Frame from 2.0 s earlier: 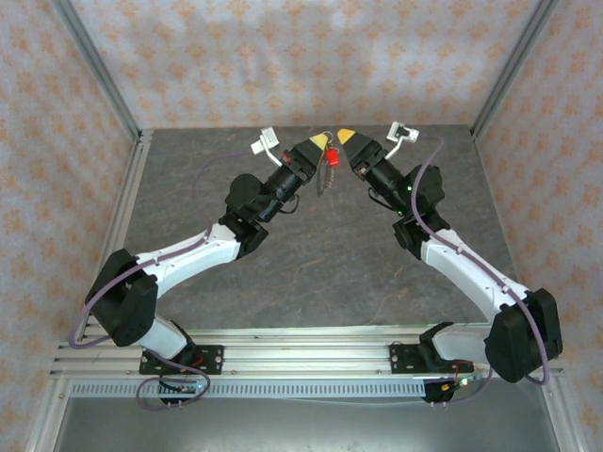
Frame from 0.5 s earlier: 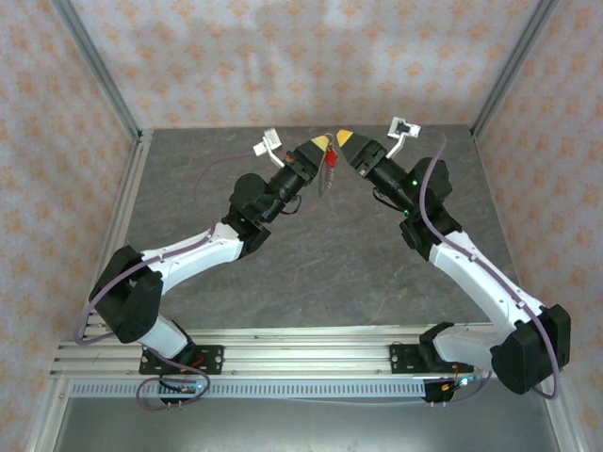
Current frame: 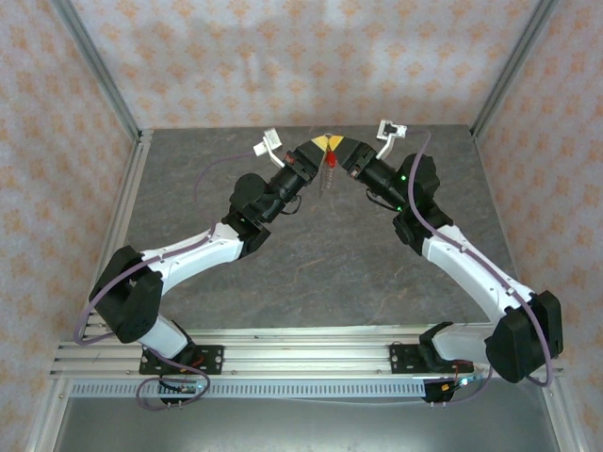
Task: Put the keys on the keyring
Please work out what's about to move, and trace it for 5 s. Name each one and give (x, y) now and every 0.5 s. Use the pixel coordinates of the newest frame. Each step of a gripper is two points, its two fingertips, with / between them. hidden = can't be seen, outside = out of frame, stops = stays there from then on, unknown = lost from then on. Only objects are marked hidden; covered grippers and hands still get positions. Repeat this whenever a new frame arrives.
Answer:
red-headed key: (331, 157) (331, 157) (336, 149) (335, 144) (325, 145) (323, 141) (322, 139) (323, 139) (325, 139) (327, 142) (326, 150)
large metal keyring with small rings: (326, 169) (330, 168) (328, 163) (324, 158) (320, 155) (322, 155) (312, 153) (309, 154) (314, 156) (319, 159) (323, 163)
robot's left gripper: (325, 139)/(325, 139) (324, 138)/(324, 138) (320, 142)/(321, 141) (284, 121)/(293, 115) (292, 122)/(302, 117) (305, 122)/(311, 120) (309, 122)/(314, 120) (317, 121)/(320, 119) (319, 121)/(320, 120) (320, 121)/(320, 121) (316, 134)/(316, 134)
robot's right gripper: (331, 139)/(334, 141) (332, 138)/(332, 138) (334, 141)/(334, 141) (340, 120)/(340, 120) (329, 127)/(329, 127) (325, 124)/(325, 124) (325, 121)/(325, 121) (324, 122)/(324, 122) (324, 122)/(324, 122) (325, 123)/(325, 123) (352, 134)/(354, 140)

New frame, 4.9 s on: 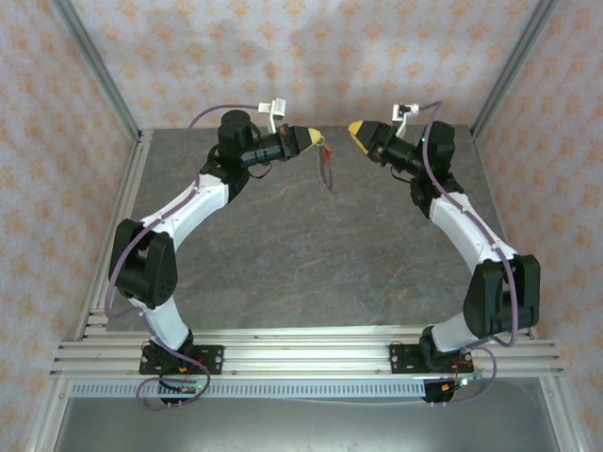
red-headed key: (327, 153) (324, 137) (329, 136) (328, 134) (329, 133) (327, 133) (322, 135) (317, 136) (313, 135) stops
large metal keyring with small rings: (324, 167) (320, 150) (323, 153) (323, 150) (321, 152) (317, 150) (314, 148) (311, 146) (307, 143) stops
robot's left gripper: (319, 134)/(319, 134) (315, 120)/(315, 120) (320, 116)/(320, 116) (319, 115)/(319, 115) (321, 116)/(321, 115) (321, 115)/(321, 115) (321, 115)/(321, 115) (320, 114)/(320, 114) (313, 112)/(313, 112) (310, 109)/(310, 109) (313, 114)/(313, 114)
robot's right gripper: (350, 127)/(352, 132) (345, 145)/(349, 150) (338, 148)/(343, 150) (338, 143)/(345, 143) (328, 138)/(336, 138) (327, 140)/(328, 140) (321, 145)/(321, 145) (317, 147)/(317, 147) (308, 142)/(308, 142) (303, 141)/(303, 141) (305, 149)/(306, 149)

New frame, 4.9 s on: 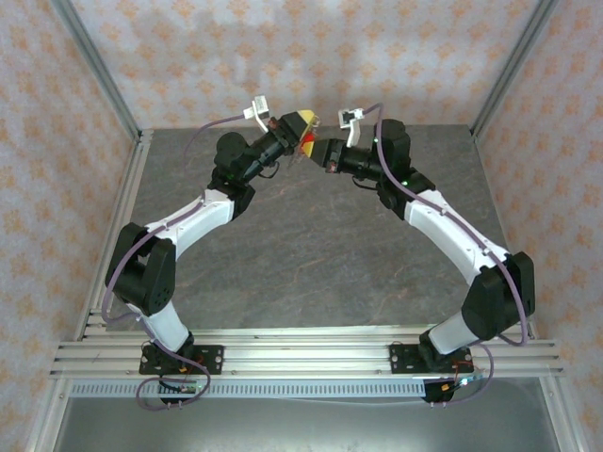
red-headed key: (307, 137) (321, 140) (320, 142) (317, 142) (313, 141) (312, 140) (311, 140) (311, 141) (313, 138) (322, 131) (323, 113)
large metal keyring with small rings: (301, 145) (315, 152) (313, 155) (314, 155) (309, 154) (308, 154) (306, 154) (308, 155) (310, 152) (319, 145) (319, 130)
robot's left gripper: (312, 114)/(312, 114) (318, 117)/(318, 117) (318, 117)/(318, 117) (311, 120)/(311, 120) (306, 119)/(306, 118) (306, 119)/(306, 119) (305, 119)/(306, 119) (305, 119)/(305, 119) (305, 119)/(305, 119) (306, 122)/(309, 113) (299, 96)/(305, 85)
robot's right gripper: (304, 148)/(304, 148) (308, 167)/(315, 167) (347, 147)/(354, 148) (349, 115)/(350, 124) (324, 118)/(326, 126) (320, 115)/(321, 120) (314, 118)/(316, 122) (313, 122)/(313, 124) (313, 122)/(313, 122) (325, 113)/(325, 113) (327, 94)/(327, 94)

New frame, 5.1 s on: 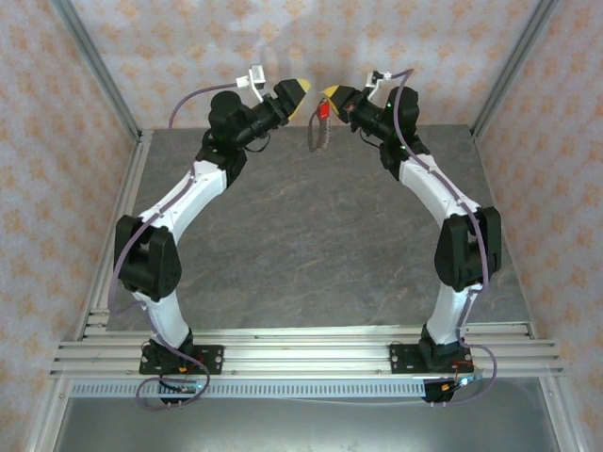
red-headed key: (323, 109) (317, 109) (317, 116) (318, 122) (318, 122) (318, 122) (318, 123) (325, 126) (332, 127) stops
large metal keyring with small rings: (318, 127) (314, 124) (313, 132) (314, 136) (313, 137) (312, 138) (310, 137) (317, 142) (326, 144) stops
robot's left gripper: (300, 96)/(307, 84) (304, 105)/(313, 92) (308, 99)/(312, 93) (310, 103)/(313, 98) (309, 104)/(314, 97) (310, 108)/(313, 102) (313, 106)/(313, 104) (322, 109)/(322, 109) (330, 107)/(330, 107) stops
robot's right gripper: (325, 93)/(325, 93) (317, 95)/(317, 95) (316, 100)/(316, 100) (316, 108)/(316, 108) (316, 108)/(316, 108) (316, 109)/(316, 109) (317, 108)/(317, 108) (324, 114)/(324, 114) (332, 112)/(332, 112) stops

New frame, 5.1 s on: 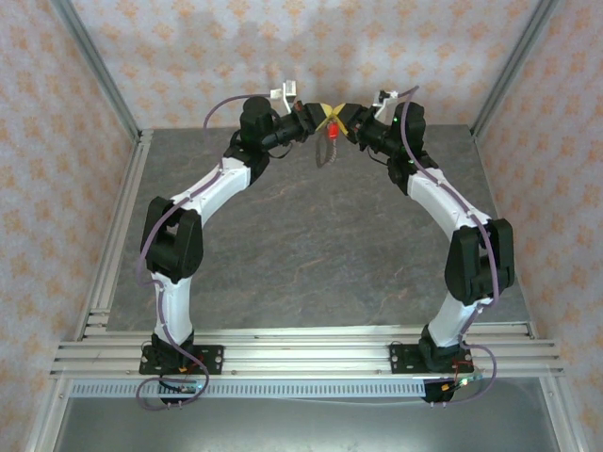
robot's right gripper: (334, 111)/(335, 114) (357, 111)/(359, 118) (351, 123)/(353, 127) (338, 129)/(341, 132) (334, 132)/(334, 132) (350, 129)/(353, 133) (339, 122)/(341, 125) (335, 129)/(335, 130) (331, 133)/(331, 133) (324, 139)/(326, 141) (357, 144)/(359, 147)

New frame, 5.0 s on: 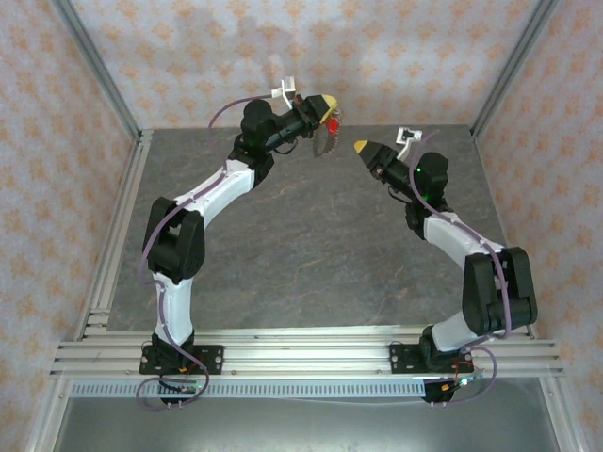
robot's right gripper: (356, 144)/(359, 148) (359, 110)/(360, 112) (324, 130)/(324, 131) (360, 130)/(360, 131) (364, 107)/(364, 114) (347, 102)/(347, 108) (341, 109)/(342, 113) (335, 114)/(336, 116) (333, 114)/(333, 118) (332, 122)/(332, 128) (332, 125)/(332, 125)

